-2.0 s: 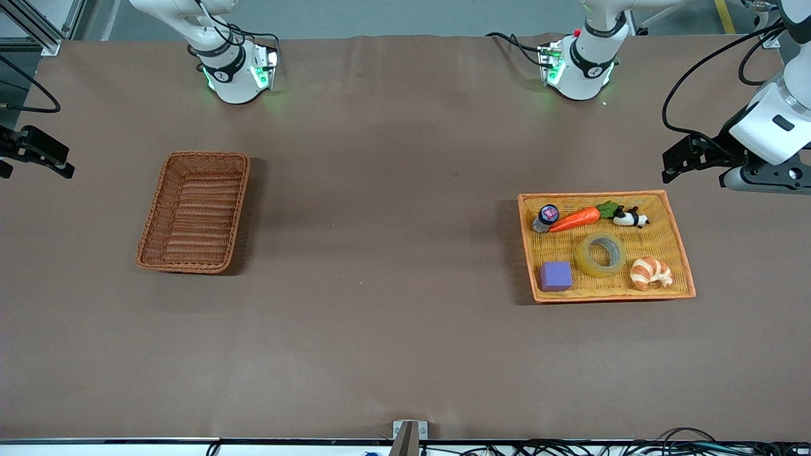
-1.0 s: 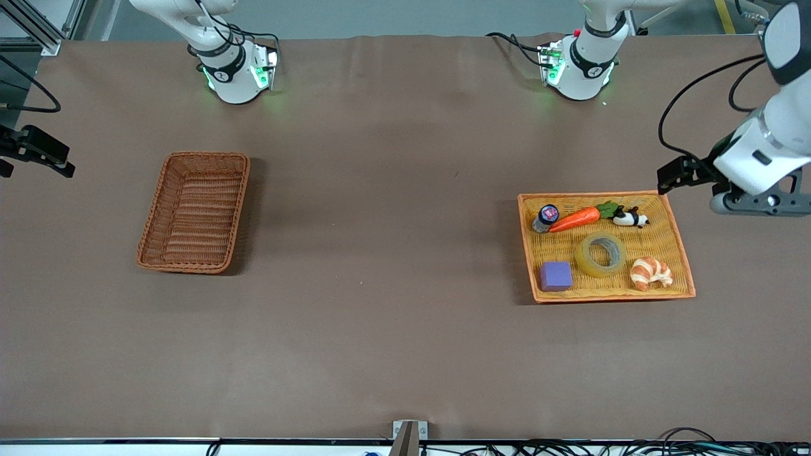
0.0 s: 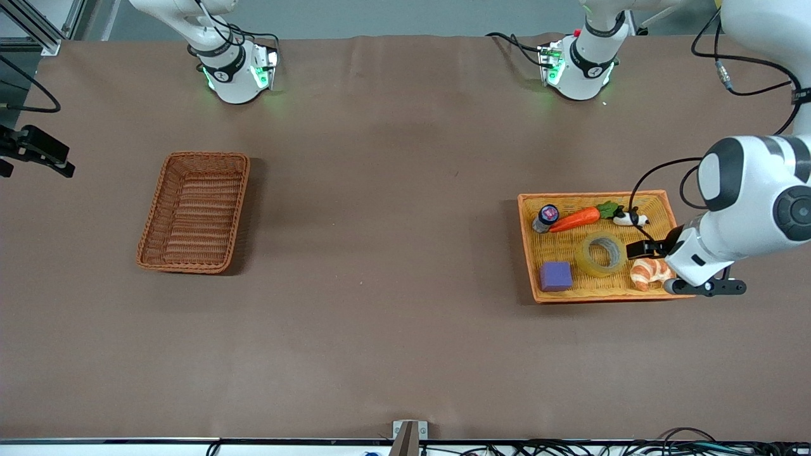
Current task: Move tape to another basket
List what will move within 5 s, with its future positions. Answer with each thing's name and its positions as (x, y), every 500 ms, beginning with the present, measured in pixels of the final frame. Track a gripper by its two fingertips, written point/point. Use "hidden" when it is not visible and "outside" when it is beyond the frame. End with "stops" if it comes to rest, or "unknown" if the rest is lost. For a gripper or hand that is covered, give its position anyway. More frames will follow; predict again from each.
yellow tape roll: (601, 255) (601, 255) (601, 255) (601, 255) (600, 253) (600, 246) (517, 232) (449, 229) (397, 232) (356, 235) (357, 238)
robot's left gripper: (631, 256)/(671, 256) (619, 254)/(656, 253) (608, 251)/(642, 250) (598, 254)/(628, 253) (613, 256)/(620, 256) (625, 249)/(634, 250) (530, 235)/(539, 236) (431, 218)/(439, 219) (381, 225)/(388, 227) (353, 219)/(371, 223) (391, 215)/(429, 216)
robot's right gripper: (13, 172)/(70, 172) (13, 172)/(70, 172) (12, 172)/(69, 172) (13, 172)/(69, 172) (12, 172)/(69, 172) (12, 172)/(69, 172) (8, 172)/(64, 174) (13, 174)/(68, 175) (17, 176)/(71, 177) (54, 187)/(107, 184) (195, 228)/(240, 222)

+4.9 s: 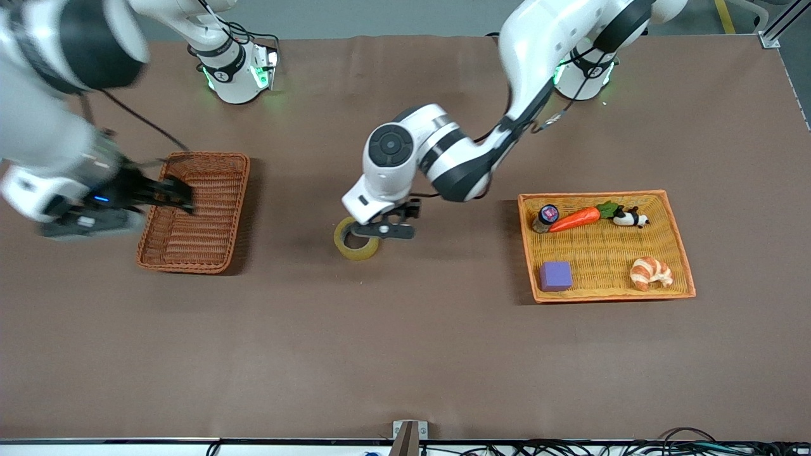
yellow tape roll: (357, 238) (357, 238) (357, 238) (357, 238) (346, 237) (309, 233) (221, 223) (191, 213) (200, 211) stops
robot's left gripper: (370, 214)/(404, 217) (468, 233)/(511, 232) (565, 241)/(613, 235) (641, 208)/(695, 206) (674, 173)/(728, 170) (673, 164)/(726, 166) (676, 166)/(730, 167) stops
robot's right gripper: (145, 217)/(193, 211) (298, 239)/(335, 231) (322, 238)/(355, 228) (324, 243)/(355, 234) (335, 241)/(344, 239) (287, 241)/(295, 241) (167, 228)/(176, 227) (166, 218)/(174, 217) (178, 215)/(188, 212) (134, 227)/(172, 221) (81, 214)/(130, 216)

